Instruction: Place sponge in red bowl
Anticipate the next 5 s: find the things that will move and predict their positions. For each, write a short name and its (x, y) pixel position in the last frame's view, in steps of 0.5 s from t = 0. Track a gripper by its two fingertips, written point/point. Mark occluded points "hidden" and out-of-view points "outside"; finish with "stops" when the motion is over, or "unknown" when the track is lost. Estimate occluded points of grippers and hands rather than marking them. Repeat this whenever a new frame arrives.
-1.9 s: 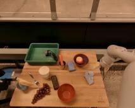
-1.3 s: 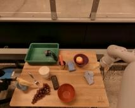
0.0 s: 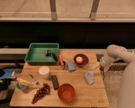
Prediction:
purple bowl: (81, 60) (81, 60) (81, 60) (81, 60) (81, 61) (81, 61) (81, 61) (82, 60) (84, 59) (84, 59) hidden
yellow-red apple: (79, 60) (79, 60) (79, 60) (79, 60) (79, 60) (80, 60) (80, 60) (80, 60) (82, 59) (82, 59) hidden
robot's right gripper: (93, 68)/(105, 71) (90, 65)/(101, 67) (81, 62)/(92, 62) (76, 65)/(87, 64) (76, 67)/(86, 65) (68, 68)/(77, 65) (66, 69)/(75, 65) (67, 68)/(76, 64) (69, 68)/(77, 66) (66, 70)/(75, 67) (67, 71)/(72, 68)

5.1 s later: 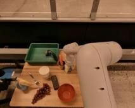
blue sponge: (69, 66) (70, 66) (72, 63) (74, 60) (76, 60) (74, 63) (69, 69) (69, 70) (67, 72) (66, 77) (64, 82)
robot's right gripper: (68, 71)/(72, 69) (70, 70)/(71, 69) (73, 67)/(74, 67) (76, 64)/(77, 64) (79, 65)/(79, 65) (77, 69)/(78, 68) (73, 75)/(73, 74) (73, 75)/(73, 75) (71, 78)/(71, 77) (67, 86)/(67, 86) (67, 91)/(67, 90)

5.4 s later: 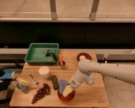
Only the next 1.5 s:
blue sponge: (63, 87) (64, 89) (64, 91) (65, 93)
robot's right gripper: (66, 94)/(69, 91) (63, 98)/(71, 91) (63, 98)/(72, 91) (65, 94)/(74, 87)

